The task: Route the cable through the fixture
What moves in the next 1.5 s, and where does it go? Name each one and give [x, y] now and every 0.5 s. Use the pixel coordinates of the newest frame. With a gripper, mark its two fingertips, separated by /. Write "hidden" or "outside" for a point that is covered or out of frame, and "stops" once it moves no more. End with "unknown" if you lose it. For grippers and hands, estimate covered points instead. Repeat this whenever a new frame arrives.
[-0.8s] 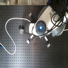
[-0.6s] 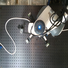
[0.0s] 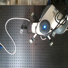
white cable: [29, 31] [29, 31] [28, 31] [28, 30]
robot's right gripper: [40, 30]/[41, 30] [39, 29]/[40, 30] [39, 29]/[39, 29] [36, 28]/[36, 28]

